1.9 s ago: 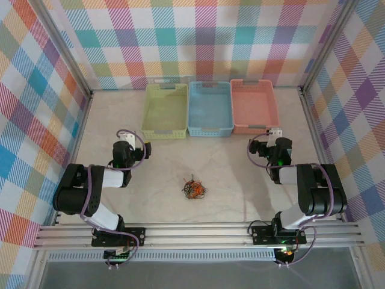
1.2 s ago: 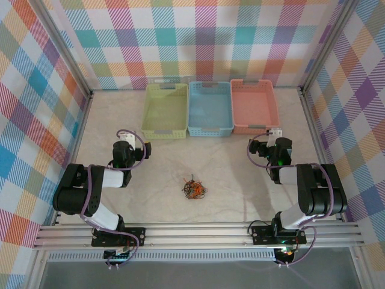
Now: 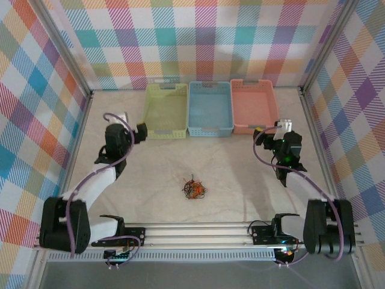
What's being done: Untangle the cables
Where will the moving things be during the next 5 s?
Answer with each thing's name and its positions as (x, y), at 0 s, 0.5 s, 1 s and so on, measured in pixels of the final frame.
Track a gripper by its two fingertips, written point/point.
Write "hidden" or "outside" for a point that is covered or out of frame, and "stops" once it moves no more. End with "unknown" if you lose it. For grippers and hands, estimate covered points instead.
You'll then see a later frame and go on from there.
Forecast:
black cable: (192, 188) (192, 188) (192, 188) (193, 189) (194, 189) (195, 186) (194, 177) (193, 168) stops
orange cable: (196, 190) (196, 190) (196, 190) (197, 190) (198, 190) (198, 187) (197, 180) (195, 172) stops
green cable: (196, 190) (196, 190) (196, 190) (197, 190) (198, 191) (198, 188) (196, 180) (195, 173) stops
robot's left gripper: (119, 128)/(141, 124) (125, 136)/(141, 128) (147, 157)/(159, 149) (169, 172)/(181, 168) (181, 188)/(192, 188) (192, 185)/(192, 185) (191, 165)/(191, 165) stops
robot's right gripper: (259, 129)/(280, 129) (255, 129)/(269, 131) (236, 145)/(244, 147) (212, 147)/(218, 146) (211, 151)/(218, 149) (212, 152)/(218, 149) (209, 157)/(214, 151) (203, 166)/(207, 157) (201, 166)/(203, 159) (195, 173)/(197, 166) (196, 170)/(199, 162)

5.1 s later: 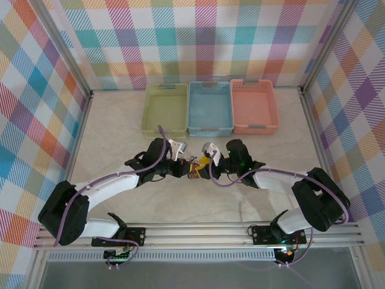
black cable: (192, 166) (192, 166) (192, 167) (192, 166) (191, 166) (190, 167) (187, 166) (186, 166) (184, 165) (182, 165) (180, 162)
robot's left gripper: (191, 167)/(191, 167) (191, 167)/(191, 167) (181, 163)/(191, 165) (175, 160)/(186, 161) (187, 161)/(196, 162) (193, 158)/(193, 158) (188, 148)/(188, 148) (185, 149)/(185, 149) (180, 146)/(180, 146) (178, 147)/(178, 147) (160, 156)/(160, 156)
robot's right gripper: (196, 169)/(199, 162) (195, 164)/(196, 164) (201, 161)/(201, 160) (202, 159)/(202, 159) (202, 159)/(202, 159) (201, 159)/(202, 158) (199, 167)/(204, 156) (190, 173)/(193, 161) (185, 166)/(187, 158) (180, 163)/(181, 161) (185, 151)/(185, 150)

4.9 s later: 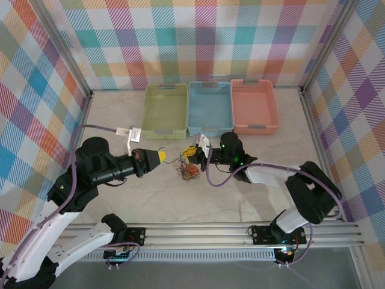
black cable: (180, 163) (176, 162) (172, 166) (171, 169) (170, 166) (168, 166) (170, 154) (172, 146) (174, 141) (195, 144) (217, 148)
orange cable: (190, 171) (192, 170) (194, 171) (190, 177) (189, 178) (190, 176) (200, 169) (207, 166) (212, 166) stops
green cable: (189, 172) (191, 171) (194, 172) (190, 178) (189, 178) (190, 177) (199, 170) (206, 166) (211, 167) stops
robot's left gripper: (165, 153)/(165, 153) (144, 161)/(144, 161) (138, 162)/(138, 162) (147, 144)/(147, 144) (150, 136)/(150, 136) (143, 133)/(144, 134) (117, 136)/(118, 136) (107, 136)/(107, 136) (93, 137)/(93, 137) (97, 140)/(98, 140) (114, 155)/(132, 157)
robot's right gripper: (183, 154)/(183, 154) (190, 153)/(190, 152) (195, 159)/(196, 154) (192, 177)/(193, 163) (178, 190)/(174, 176) (172, 182)/(172, 182) (189, 157)/(189, 157) (211, 139)/(211, 138) (228, 127)/(228, 127) (224, 132)/(224, 132) (219, 121)/(219, 121)

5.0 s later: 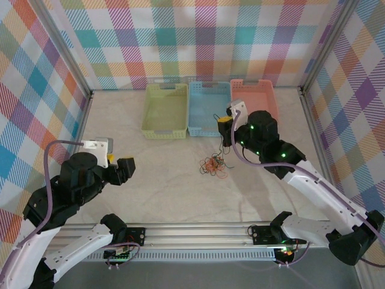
black cable: (218, 148) (212, 145) (209, 142) (210, 140) (210, 138) (212, 137) (215, 139) (212, 138) (203, 140) (198, 139) (197, 136)
robot's left gripper: (115, 155)/(133, 157) (166, 163)/(174, 164) (196, 176)/(201, 180) (211, 162)/(220, 166) (208, 150)/(219, 152) (182, 139)/(196, 140) (178, 141)/(192, 141) (195, 153)/(206, 154) (194, 149)/(194, 149) (154, 139)/(155, 139) (153, 142)/(154, 142)
robot's right gripper: (219, 121)/(219, 121) (217, 125)/(217, 125) (217, 128)/(218, 128) (217, 128)/(218, 128) (220, 132)/(220, 132) (225, 135)/(226, 135) (226, 136)/(227, 136) (224, 137)/(224, 136) (225, 137)/(225, 137) (232, 136)/(233, 136) (229, 133)/(230, 133)

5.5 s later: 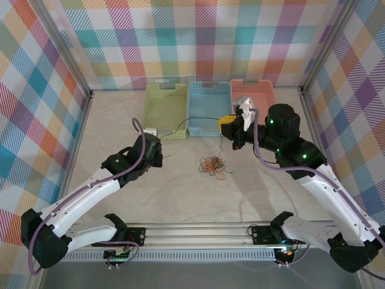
black cable: (196, 132) (198, 124) (195, 115) (203, 100) (208, 95) (211, 92) (209, 101) (213, 106) stops
robot's left gripper: (153, 150)/(157, 150) (152, 150)/(158, 150) (150, 152)/(161, 153) (148, 161)/(165, 162) (144, 162)/(160, 166) (137, 167)/(155, 171) (136, 167)/(155, 171) (135, 168)/(153, 171) (162, 168)/(175, 170) (206, 176)/(217, 180) (208, 172)/(218, 176)
robot's right gripper: (218, 122)/(219, 121) (219, 107)/(219, 107) (218, 92)/(219, 92) (221, 81)/(221, 81) (222, 80)/(222, 80) (223, 74)/(223, 74) (220, 84)/(220, 84) (226, 100)/(233, 103) (239, 105)/(246, 107) (240, 137)/(244, 138) (243, 138)/(245, 138)

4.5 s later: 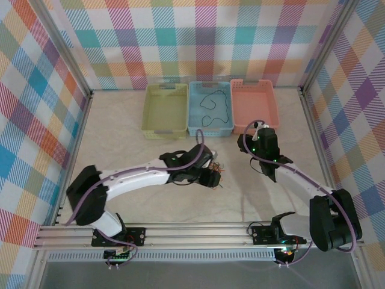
orange cable: (212, 172) (212, 172) (212, 173) (206, 173) (198, 169) (195, 173) (195, 176) (194, 176) (198, 177) (198, 174) (191, 163)
green cable: (214, 172) (214, 172) (213, 173) (207, 173) (200, 169) (197, 172) (196, 174) (196, 173) (199, 178) (199, 174) (192, 159)
robot's left gripper: (206, 176)/(217, 180) (208, 172)/(218, 176) (211, 173)/(211, 173) (207, 166)/(207, 167) (198, 159)/(199, 159) (198, 160)/(198, 160) (200, 162)/(200, 162) (201, 164)/(201, 164) (202, 157)/(202, 157) (196, 150)/(197, 150) (187, 144)/(188, 144)
robot's right gripper: (240, 137)/(244, 138) (243, 137)/(245, 138) (242, 140)/(244, 140) (238, 134)/(240, 135) (219, 139)/(224, 135) (203, 160)/(206, 150) (196, 164)/(199, 154) (192, 158)/(196, 150) (192, 154)/(197, 146) (195, 153)/(202, 145) (202, 148)/(212, 142)

